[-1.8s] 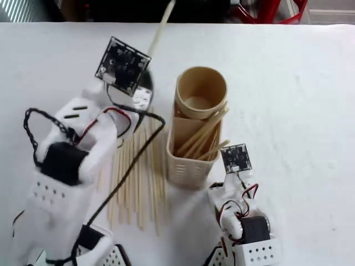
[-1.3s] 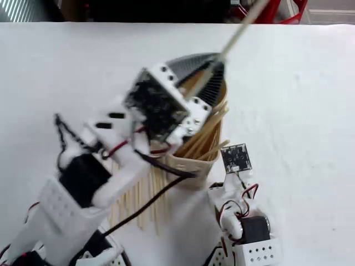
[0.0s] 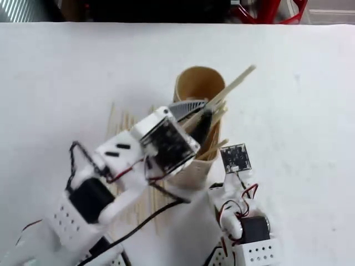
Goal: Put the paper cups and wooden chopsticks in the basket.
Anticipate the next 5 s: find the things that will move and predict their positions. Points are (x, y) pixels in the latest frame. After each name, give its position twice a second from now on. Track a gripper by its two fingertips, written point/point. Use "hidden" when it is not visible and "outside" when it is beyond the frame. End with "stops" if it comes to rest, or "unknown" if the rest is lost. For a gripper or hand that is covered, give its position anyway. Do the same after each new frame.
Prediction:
wooden chopstick: (214, 102) (202, 133) stops
left gripper: (207, 101)/(212, 109) (203, 103)/(210, 111) (128, 76)/(136, 82) (89, 121)/(101, 122) (93, 149)/(104, 152) (96, 159)/(105, 167) (97, 165)/(103, 174) (105, 164)/(109, 169) (105, 145)/(108, 148) (103, 123)/(106, 125) (137, 87)/(142, 89)

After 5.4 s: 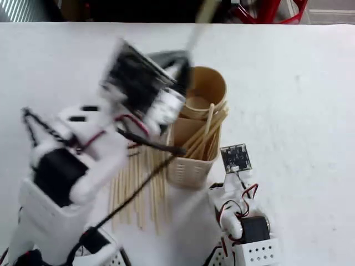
wooden chopstick: (189, 50) (247, 86) (226, 120) (206, 137) stops
wooden chopstick: hidden (106, 147) (106, 147) (106, 147) (106, 147) (106, 147) (106, 147) (106, 147) (105, 146) (96, 111) (124, 58)
left gripper: (185, 52)/(190, 54) (231, 92)/(236, 98) (216, 105)/(222, 112) (168, 106)/(177, 112) (79, 131)/(90, 132) (79, 133)/(90, 134) (95, 136)/(107, 137) (102, 140)/(110, 141) (104, 142)/(108, 144) (94, 110)/(99, 112) (120, 60)/(127, 63)

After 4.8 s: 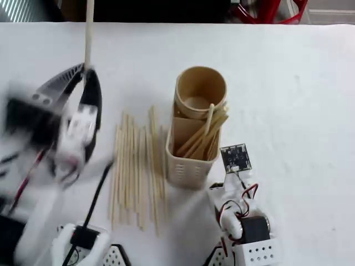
wooden chopstick: (88, 60) (177, 54) (214, 71) (219, 94) (209, 131) (207, 138) stops
left gripper: (84, 64)/(91, 67) (175, 54)/(180, 58) (209, 72)/(215, 78) (193, 74)/(200, 79) (128, 59)/(138, 62) (112, 91)/(122, 93) (109, 134)/(118, 136) (106, 140)/(116, 142) (105, 145)/(117, 147) (109, 152)/(120, 154) (109, 151)/(120, 154)

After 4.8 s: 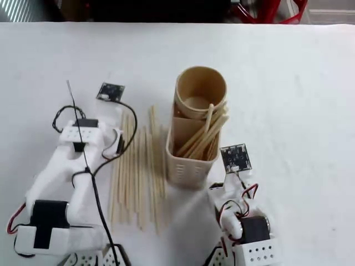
wooden chopstick: (114, 172) (114, 172) (107, 173) (99, 145) (128, 86) (187, 59) (207, 75) (196, 96) (189, 119) (197, 130) (200, 134)
wooden chopstick: (116, 180) (116, 180) (108, 178) (100, 150) (128, 91) (189, 64) (209, 79) (201, 98) (194, 121) (202, 130) (205, 133)
left gripper: (108, 151)/(119, 154) (110, 151)/(121, 154) (112, 152)/(117, 154) (102, 119)/(107, 120) (132, 60)/(140, 63) (196, 31)/(205, 37) (223, 35)/(233, 42) (223, 40)/(233, 47) (222, 43)/(234, 51) (91, 75)/(105, 75) (85, 120)/(98, 121)

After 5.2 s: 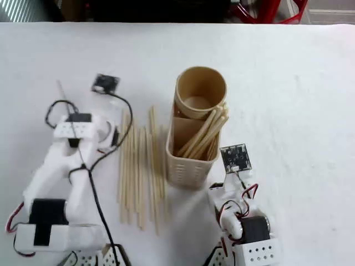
wooden chopstick: (121, 157) (121, 157) (121, 157) (118, 157) (108, 156) (102, 155) (99, 155) (99, 155) (99, 155) (99, 154) (98, 140)
wooden chopstick: (123, 174) (123, 174) (123, 174) (119, 174) (107, 172) (102, 171) (98, 170) (98, 170) (99, 169) (103, 168) (106, 170)
left gripper: (101, 141)/(113, 142) (112, 146)/(123, 148) (114, 147)/(125, 149) (116, 151)/(124, 152) (110, 150)/(116, 151) (102, 147)/(108, 149) (99, 146)/(106, 147) (97, 143)/(108, 145) (96, 148)/(104, 149) (99, 146)/(103, 147) (98, 130)/(103, 131)

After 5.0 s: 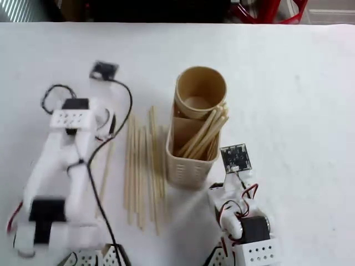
wooden chopstick: (98, 140) (116, 54) (194, 59) (209, 73) (218, 94) (206, 135) stops
left gripper: (98, 130)/(103, 131) (114, 50)/(120, 53) (191, 52)/(198, 58) (207, 67)/(213, 73) (214, 77)/(221, 82) (167, 72)/(178, 76) (62, 104)/(75, 104) (76, 131)/(91, 131) (103, 147)/(116, 150) (105, 155)/(114, 157) (109, 154)/(114, 155)

